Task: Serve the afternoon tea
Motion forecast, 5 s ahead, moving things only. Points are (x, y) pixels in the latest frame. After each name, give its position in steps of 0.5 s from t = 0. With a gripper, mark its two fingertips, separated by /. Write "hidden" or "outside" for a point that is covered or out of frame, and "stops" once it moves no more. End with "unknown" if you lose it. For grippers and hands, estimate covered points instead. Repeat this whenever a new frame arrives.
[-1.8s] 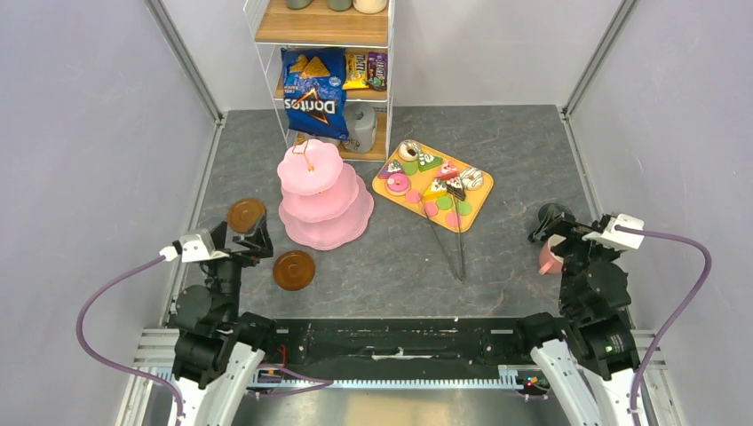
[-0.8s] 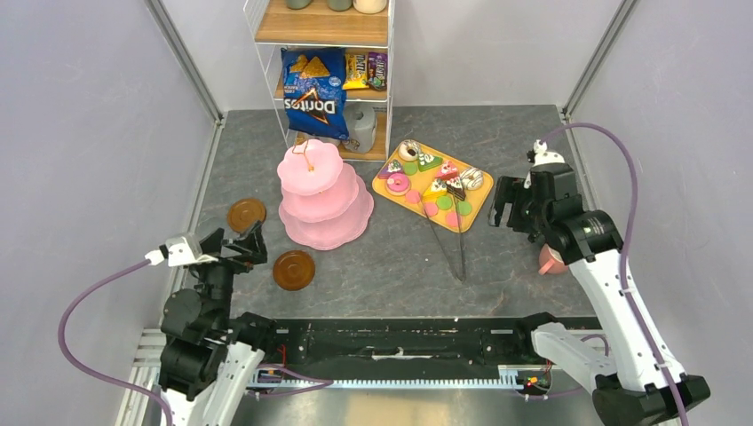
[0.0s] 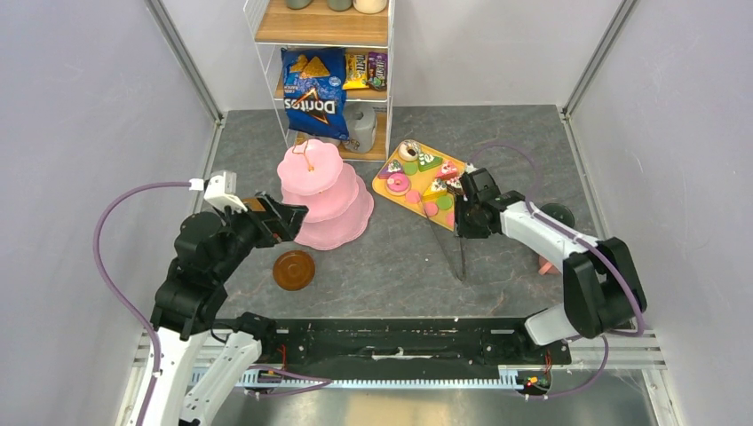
metal tongs: (448, 235) (448, 233) (451, 220) (449, 223) (447, 226) stops
robot's left gripper: (276, 213)/(305, 207) (289, 217)/(315, 211) (324, 219)/(349, 217) (396, 227)/(425, 228) (426, 221)/(448, 218) (436, 215)/(443, 214) (436, 214)/(441, 213) (437, 208)/(442, 206) (437, 209)/(441, 207) (438, 211)/(443, 208) (434, 216)/(447, 207)
robot's right gripper: (456, 235)/(467, 235) (459, 239)/(460, 239) (461, 229)/(461, 229) (460, 226)/(460, 226) (453, 240)/(453, 240) (447, 241)/(447, 241) (440, 234)/(459, 236) (436, 239)/(461, 240) (434, 244)/(451, 243) stops

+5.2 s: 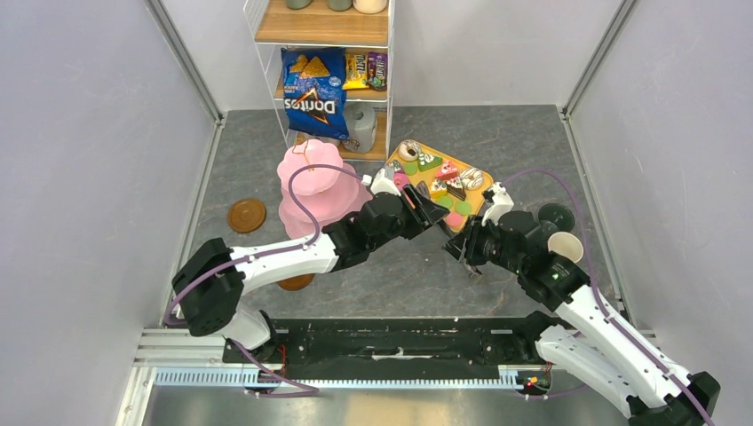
metal tongs: (447, 228) (449, 228) (447, 228) (446, 228) (447, 228) (449, 227) (456, 230) (472, 234) (474, 226) (477, 215) (483, 210)
robot's left gripper: (434, 218)/(447, 210) (433, 222)/(446, 214) (444, 216)/(447, 213) (442, 217)/(447, 213) (445, 215)/(448, 212) (447, 211)/(450, 208) (435, 213)/(448, 202) (383, 203)/(405, 198) (276, 211)/(309, 208) (228, 224)/(264, 215) (224, 225)/(260, 214)
robot's right gripper: (441, 245)/(447, 245) (444, 245)/(449, 244) (441, 248)/(446, 247) (436, 246)/(448, 244) (434, 244)/(442, 244) (436, 241)/(443, 241) (443, 244)/(448, 243) (463, 246)/(469, 245) (467, 237)/(475, 235) (471, 222)/(483, 220) (477, 219)/(490, 217)

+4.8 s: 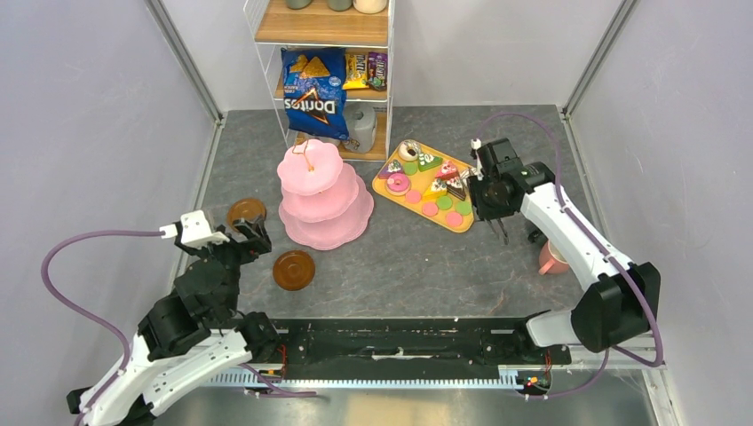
metal tongs: (484, 211) (481, 209) (478, 212) (475, 212) (476, 210) (476, 206) (448, 211) (419, 216) (391, 218) (381, 215) (373, 212)
chocolate cake slice: (455, 187) (455, 187) (455, 187) (455, 186) (456, 182) (456, 176) (426, 179) (394, 184) (364, 185) hidden hidden
robot's right gripper: (476, 219)/(490, 216) (475, 222)/(488, 219) (476, 228)/(489, 225) (473, 231)/(486, 228) (474, 232)/(484, 230) (476, 224)/(484, 223) (446, 234)/(454, 232) (412, 242)/(419, 238) (390, 235)/(397, 232) (373, 229)/(380, 226) (365, 231)/(371, 228)

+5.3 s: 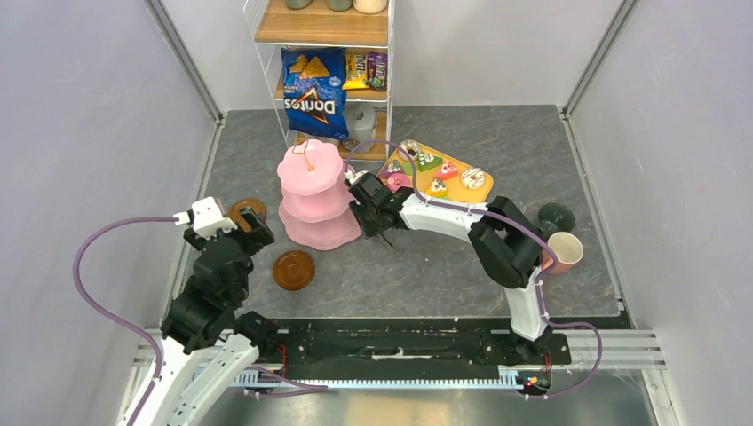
metal tongs: (367, 211) (367, 211) (374, 210) (398, 215) (423, 218) (440, 213) (444, 216) (441, 216) (438, 215) (446, 216) (455, 217)
robot's right gripper: (365, 232)/(372, 228) (364, 233)/(374, 228) (367, 230)/(379, 223) (391, 236)/(404, 230) (421, 228)/(435, 222) (434, 230)/(447, 226) (441, 231)/(454, 227) (435, 233)/(445, 231) (429, 233)/(439, 231) (441, 235)/(452, 233) (451, 233)/(463, 231)

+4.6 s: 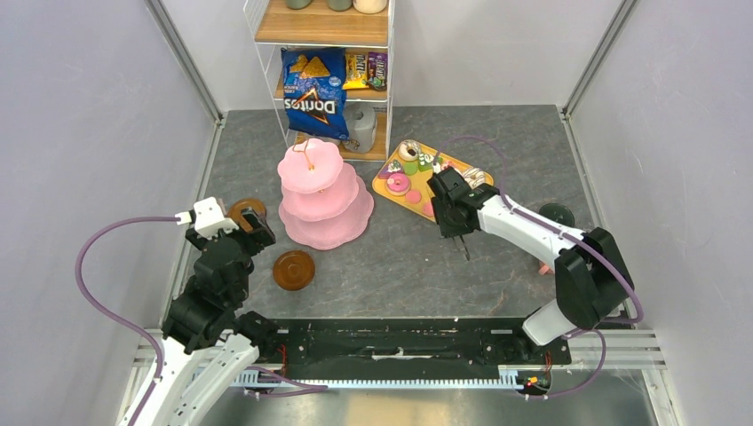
metal tongs: (449, 217) (458, 218) (455, 219) (453, 220) (453, 221) (457, 220) (437, 228) (406, 231) (383, 230) (374, 232) (371, 234)
yellow cake slice: hidden (439, 188) (439, 188) hidden hidden (444, 184) (418, 193) (386, 195) (366, 192) (360, 198) (359, 200)
robot's right gripper: (444, 234)/(456, 232) (451, 232)/(464, 230) (449, 234)/(463, 232) (446, 237)/(460, 235) (450, 237)/(458, 236) (457, 226)/(465, 225) (431, 242)/(437, 239) (400, 245)/(407, 242) (380, 244)/(387, 241) (371, 246)/(378, 244) (370, 249)/(378, 247)

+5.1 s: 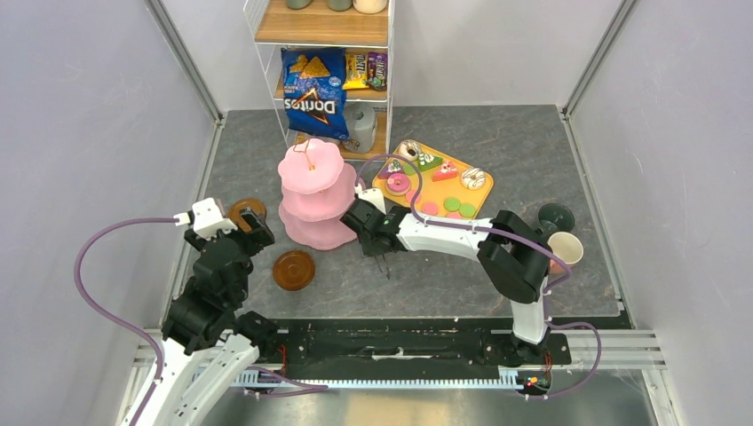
metal tongs: (371, 234) (376, 231) (422, 227) (446, 219) (449, 210) (448, 208) (456, 206) stops
robot's right gripper: (368, 249)/(379, 246) (367, 245)/(382, 241) (407, 242)/(421, 239) (449, 231)/(464, 231) (433, 215)/(446, 214) (427, 212)/(439, 211) (449, 223)/(462, 223) (457, 221)/(471, 221) (455, 228)/(469, 228) (455, 229)/(470, 230) (454, 222)/(466, 222)

